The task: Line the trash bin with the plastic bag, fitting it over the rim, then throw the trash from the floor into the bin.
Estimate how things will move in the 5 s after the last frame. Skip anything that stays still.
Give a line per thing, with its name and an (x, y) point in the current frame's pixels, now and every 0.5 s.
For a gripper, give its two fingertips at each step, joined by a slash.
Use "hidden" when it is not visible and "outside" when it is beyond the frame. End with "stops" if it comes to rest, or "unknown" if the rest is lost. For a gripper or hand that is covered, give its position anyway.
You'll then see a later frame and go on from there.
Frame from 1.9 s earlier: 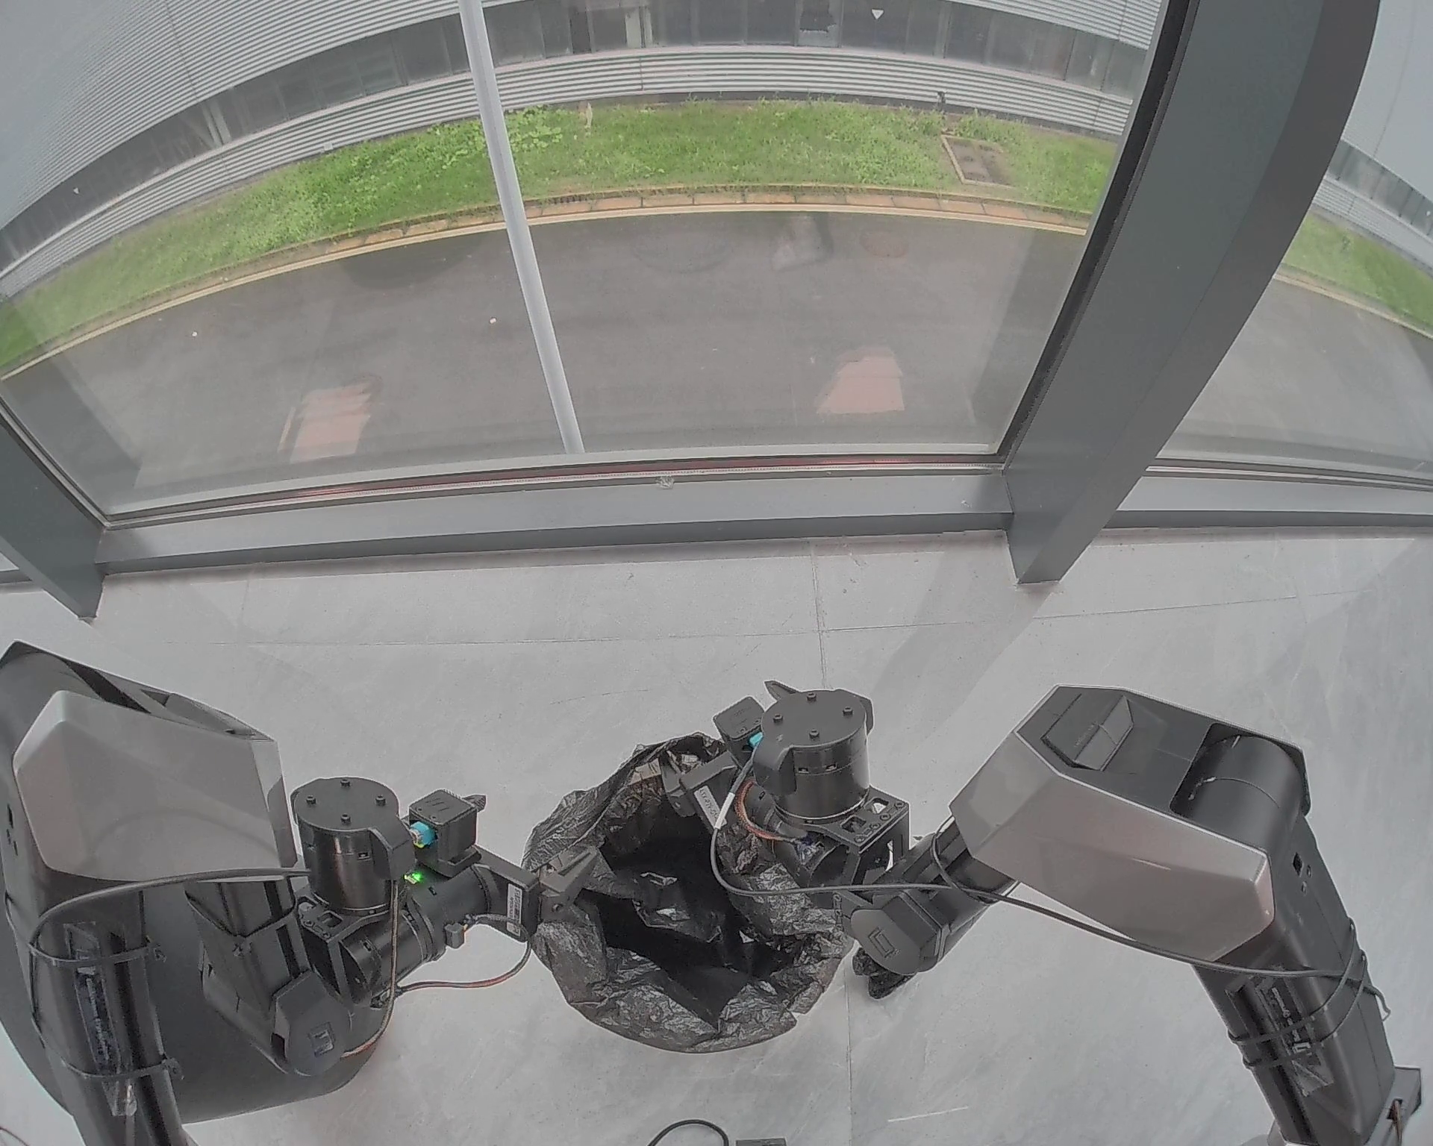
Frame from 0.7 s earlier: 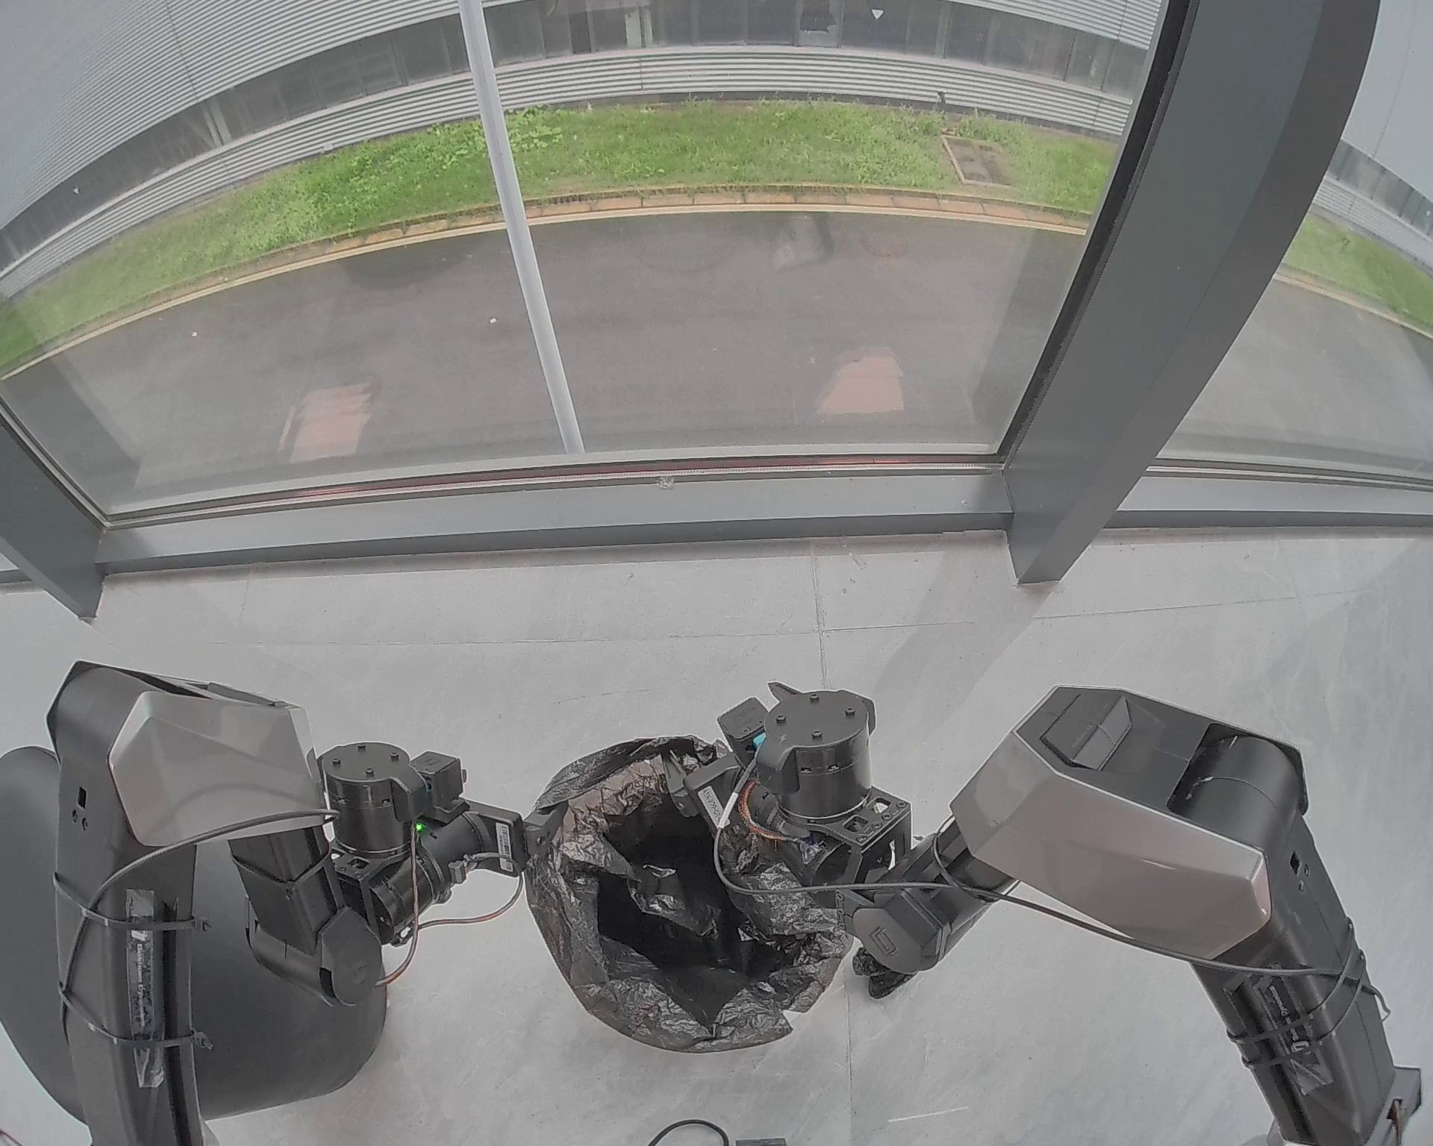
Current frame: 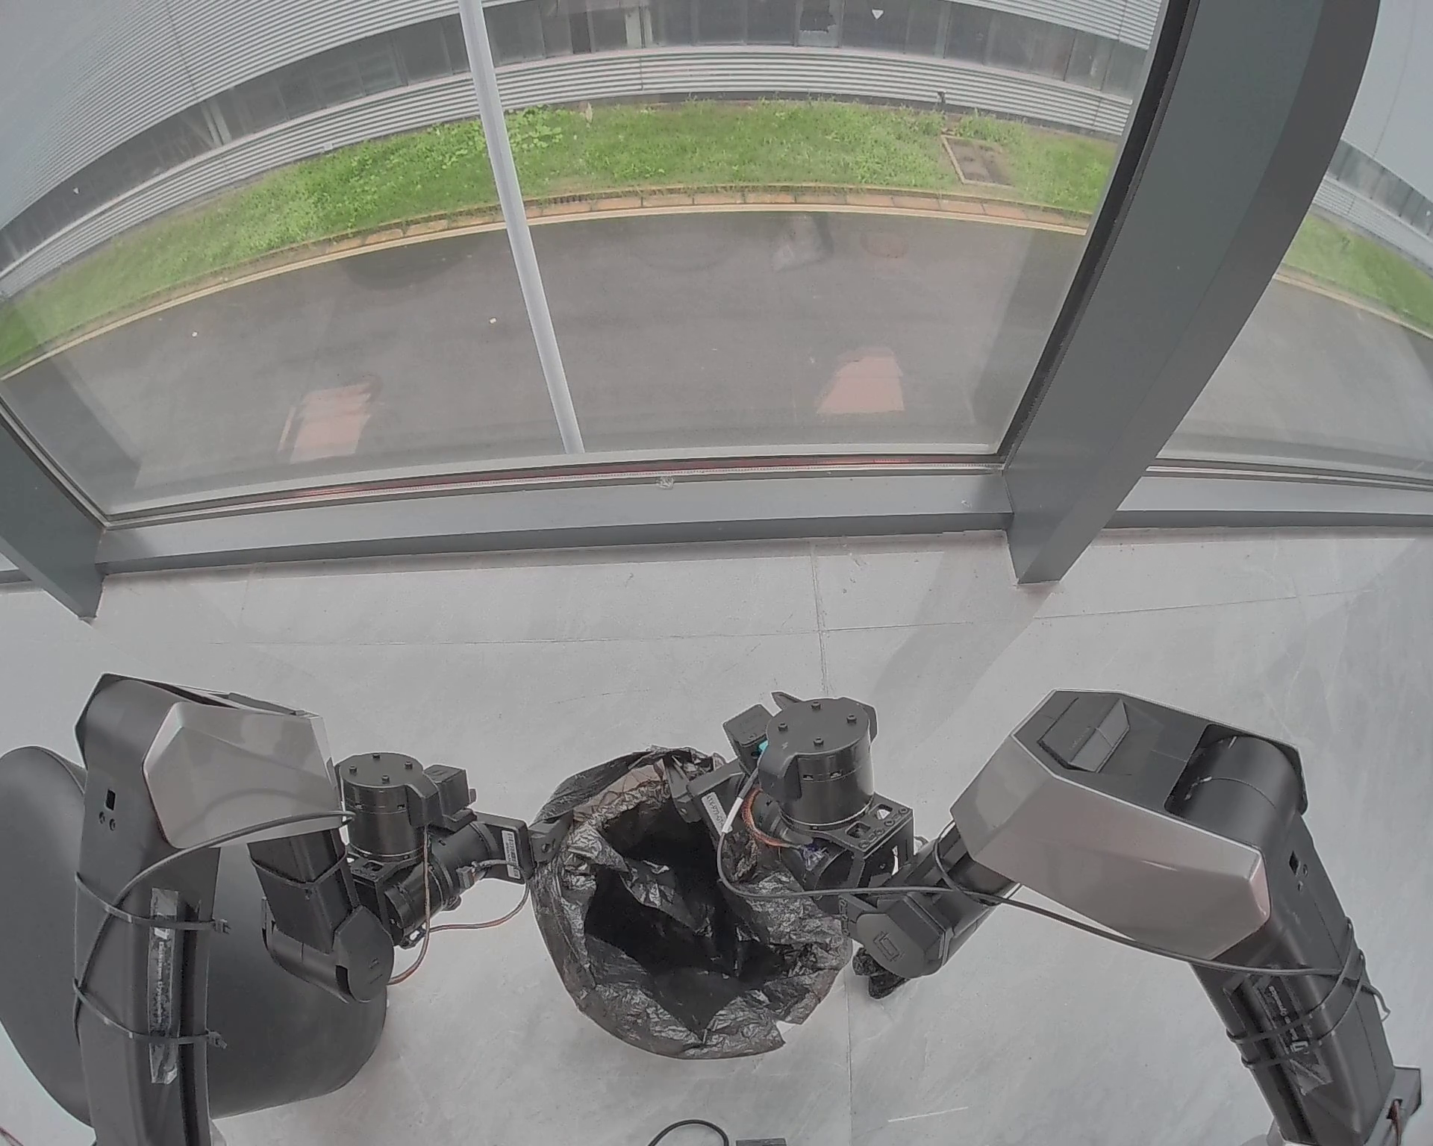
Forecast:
black plastic bag: (692, 902) (694, 915) (695, 919) (695, 922) (692, 922) (692, 920) (694, 923) stops
round trash bin: (692, 906) (694, 920) (695, 922) (695, 924) (692, 924) (692, 925) (694, 928) stops
robot's left gripper: (481, 802)/(570, 819) (489, 809)/(577, 825) (488, 807)/(577, 823) (487, 803)/(577, 819) (483, 799)/(573, 814) (483, 800)/(573, 815) (484, 801)/(574, 816) (489, 811)/(578, 826) (493, 828)/(582, 845) (474, 783)/(566, 798) (386, 724)/(495, 741)
robot's right gripper: (675, 758)/(775, 703) (683, 764)/(783, 709) (678, 779)/(778, 715) (697, 811)/(793, 735) (737, 847)/(832, 769) (784, 816)/(879, 747) (781, 803)/(875, 739) (803, 800)/(895, 742) (809, 789)/(903, 736) (811, 753)/(913, 706) (813, 731)/(919, 686)

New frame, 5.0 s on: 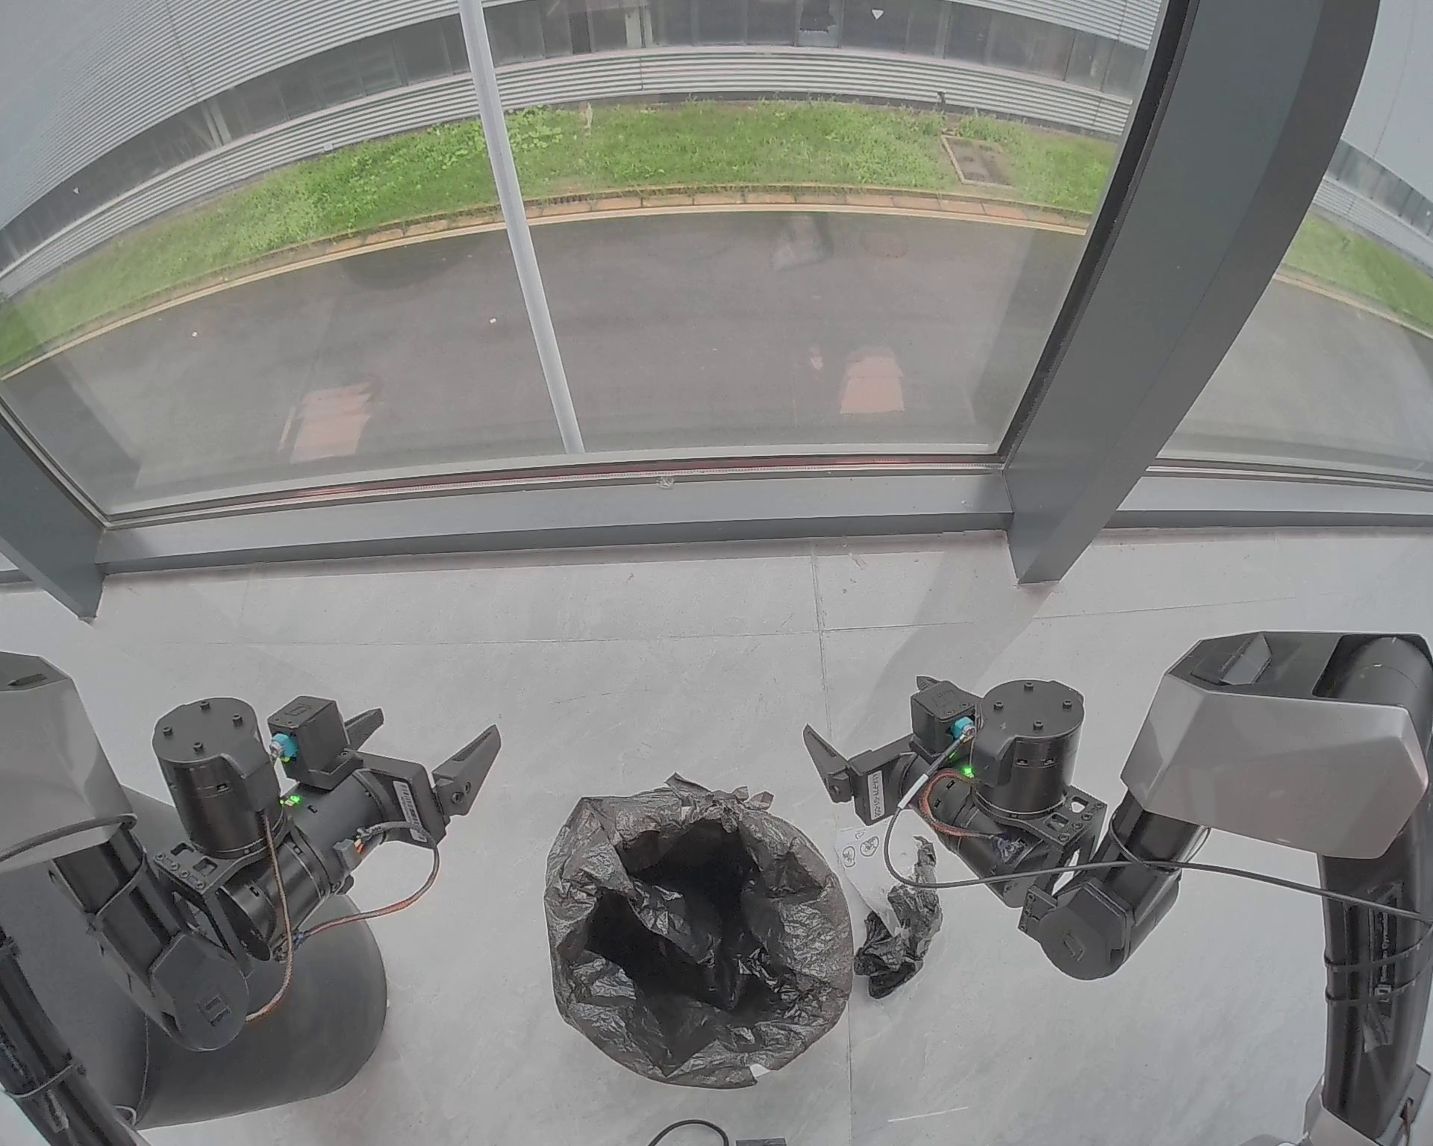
robot's left gripper: (386, 724)/(495, 741) (456, 800)/(566, 833) (564, 859)/(677, 899) (620, 878)/(728, 907) (619, 879)/(722, 906) (613, 881)/(716, 910) (652, 886)/(763, 926) (607, 771)/(743, 815) (307, 715)/(440, 756) (63, 841)/(158, 862) (29, 958)/(122, 978)
robot's right gripper: (813, 731)/(919, 686) (813, 738)/(918, 692) (811, 745)/(915, 698) (809, 750)/(912, 703) (808, 755)/(911, 708) (807, 753)/(911, 707) (808, 758)/(910, 711) (809, 758)/(911, 711) (816, 738)/(920, 693) (843, 647)/(954, 606) (854, 448)/(985, 428)

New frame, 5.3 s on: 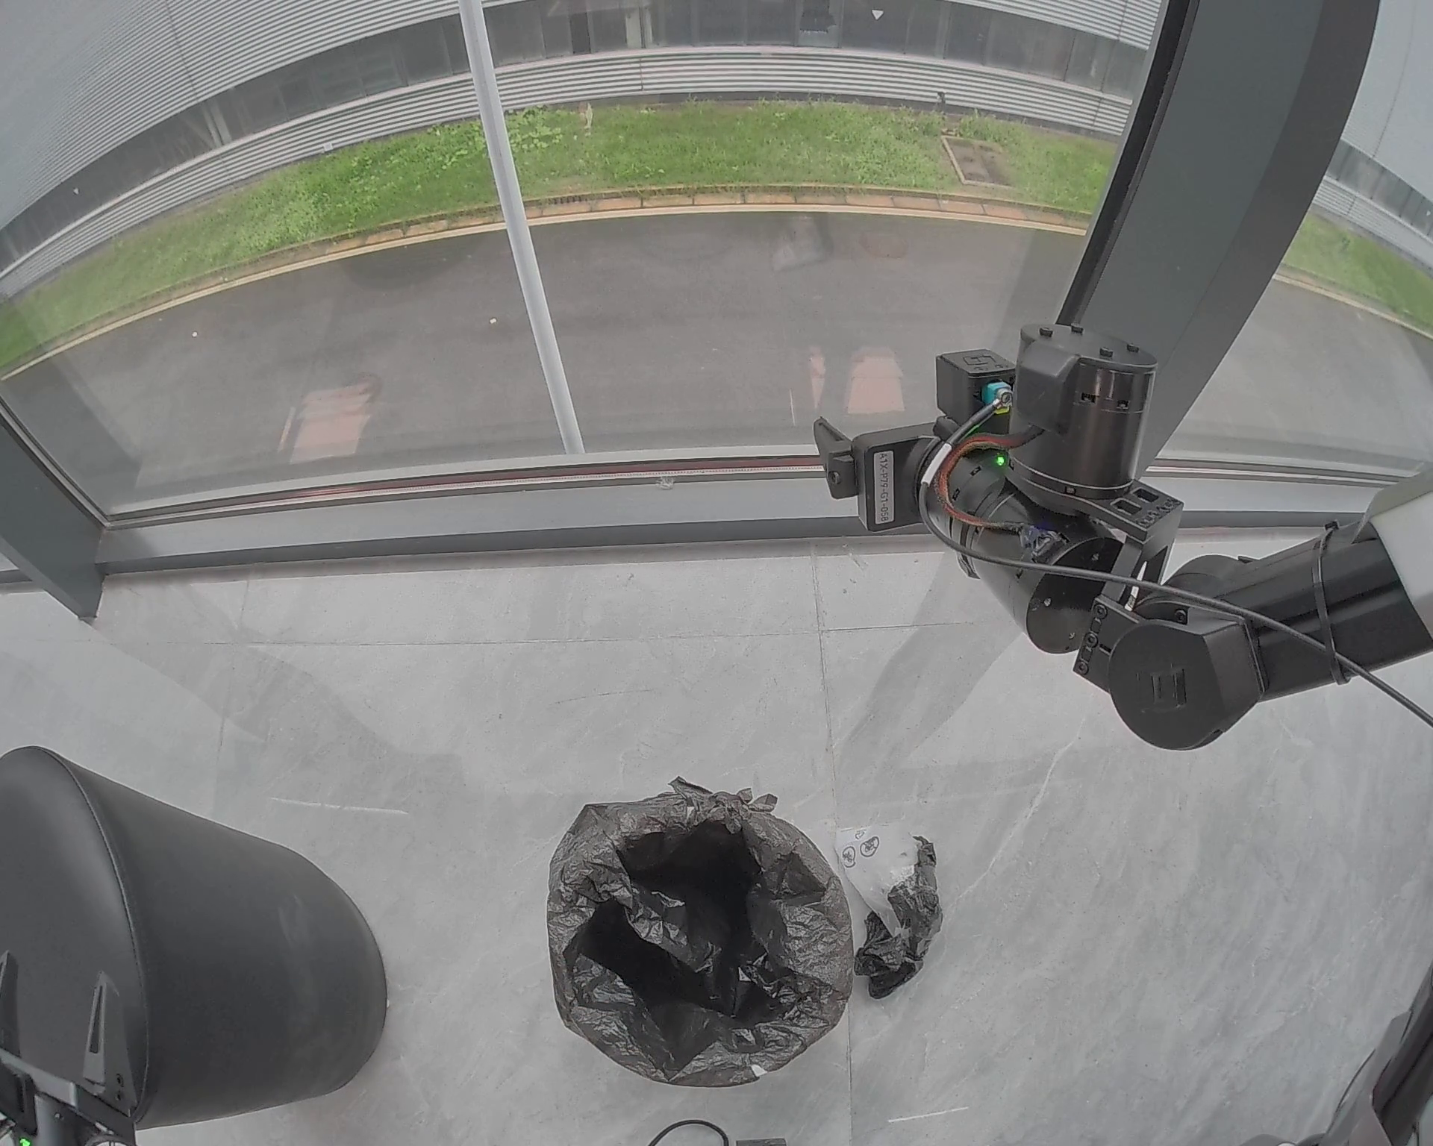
crumpled black and clear plastic trash: (891, 911) (891, 911) (891, 911) (891, 911) (891, 911) (891, 911) (895, 913) (892, 876) (837, 743) (749, 712) (665, 826)
robot's left gripper: (19, 959)/(110, 980) (65, 974)/(164, 1022) stops
robot's right gripper: (828, 426)/(964, 406) (831, 415)/(951, 399) (798, 639)/(894, 605) (864, 921)/(938, 871) (871, 914)/(945, 869) (853, 892)/(927, 850) (854, 889)/(919, 848) (885, 848)/(893, 843) (832, 685)/(840, 678) (727, 599)/(736, 589) (592, 761)/(600, 747)

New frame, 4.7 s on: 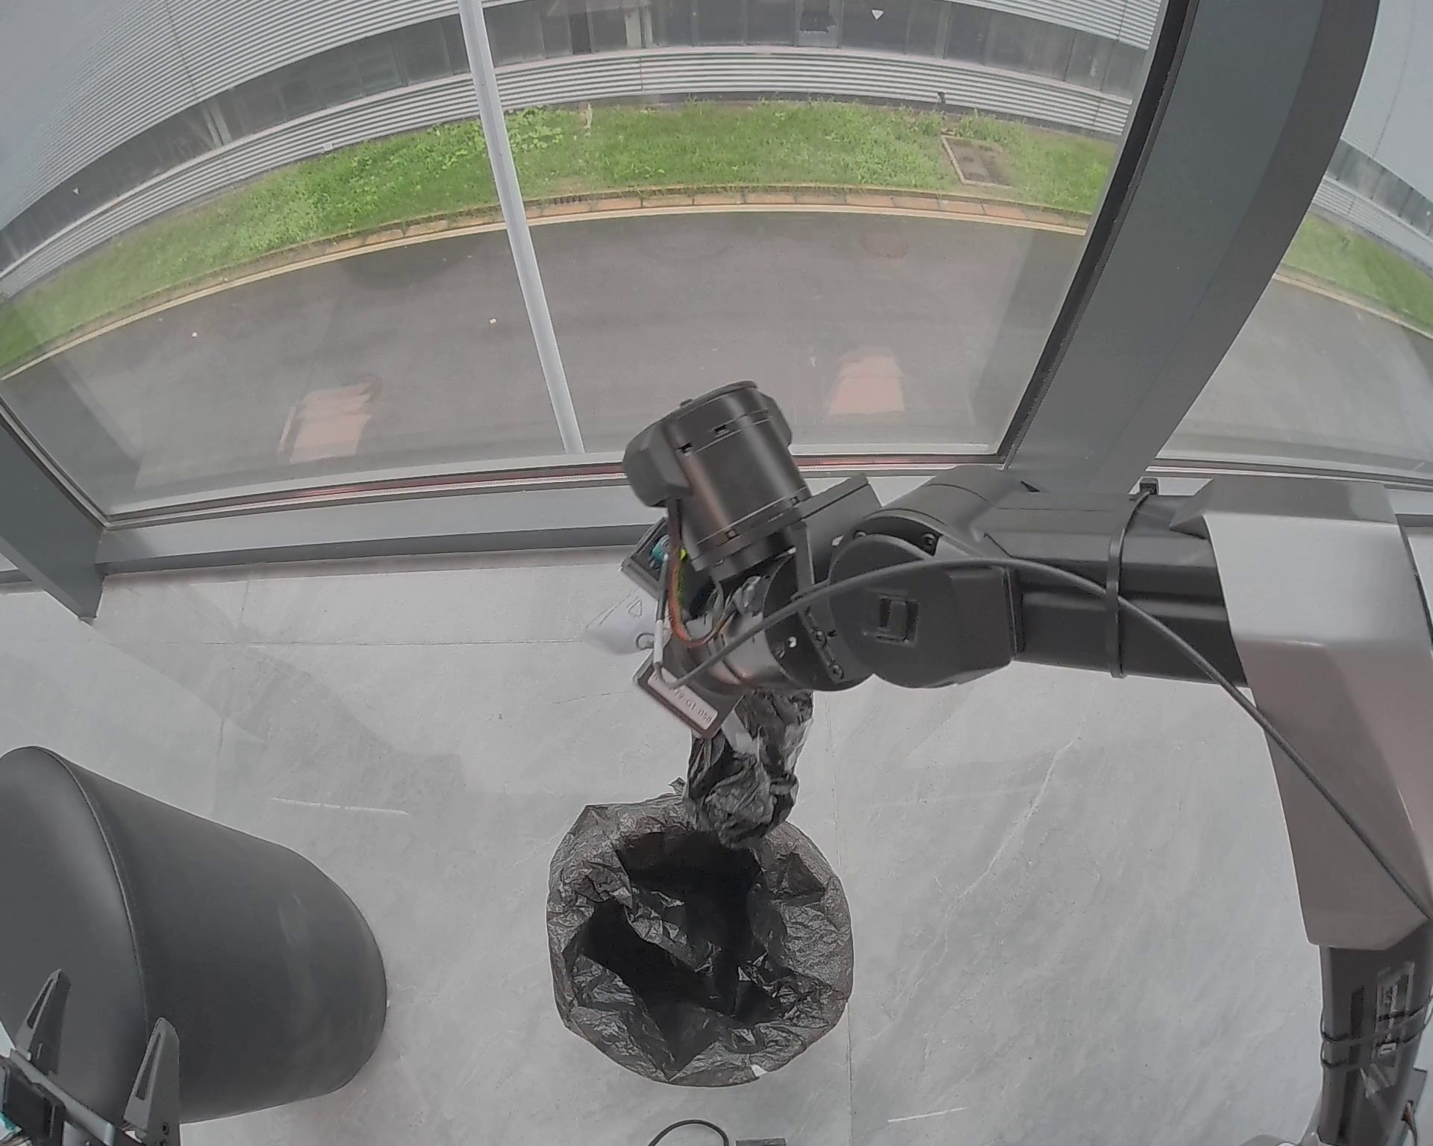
crumpled black and clear plastic trash: (712, 712) (654, 876) (676, 925) (695, 937) (701, 935) (705, 933) (706, 933) (710, 933) (712, 933) (710, 926) (705, 913)
robot's right gripper: (680, 648)/(689, 636) (583, 818)/(591, 805) (635, 873)/(641, 861) (663, 911)/(668, 900) (662, 939)/(683, 893) (628, 954)/(676, 859) (659, 914)/(661, 910) (669, 901)/(671, 897) (689, 917)/(691, 914) (691, 903)/(694, 899) (647, 766)/(649, 762)

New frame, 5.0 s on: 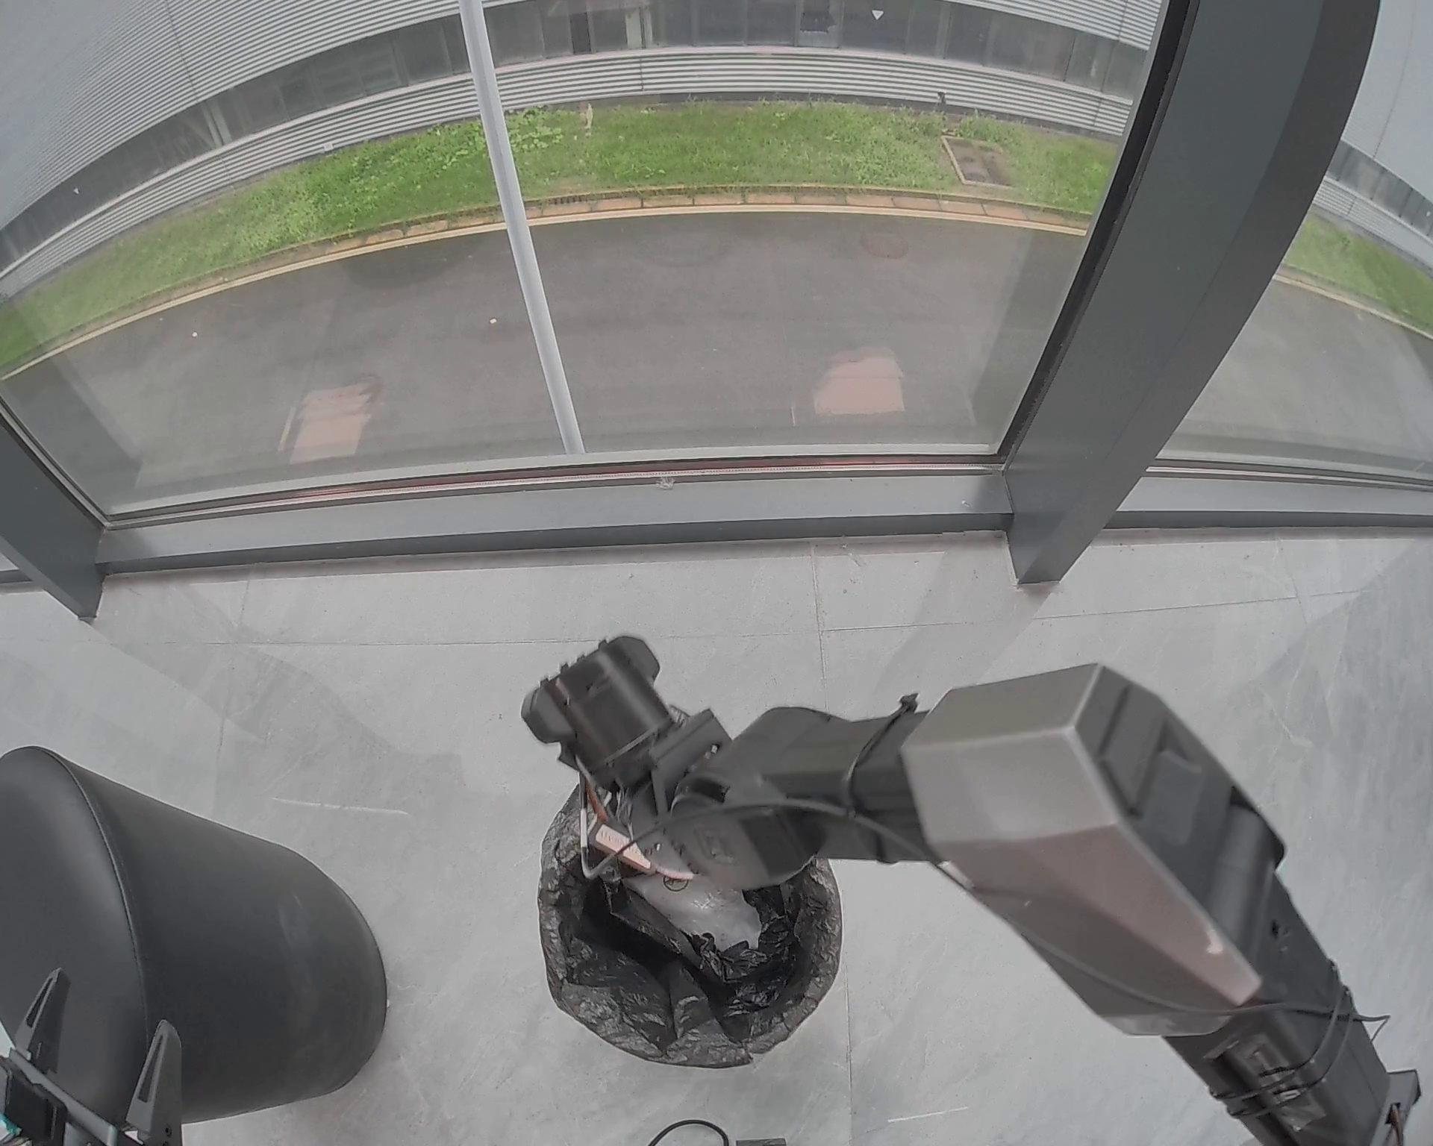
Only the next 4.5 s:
robot's right gripper: (647, 766)/(649, 762) (837, 393)/(842, 388) (1377, 378)/(1379, 373) outside outside outside outside (1425, 905)/(1428, 903) (1396, 930)/(1400, 928) (1393, 933)/(1396, 930)

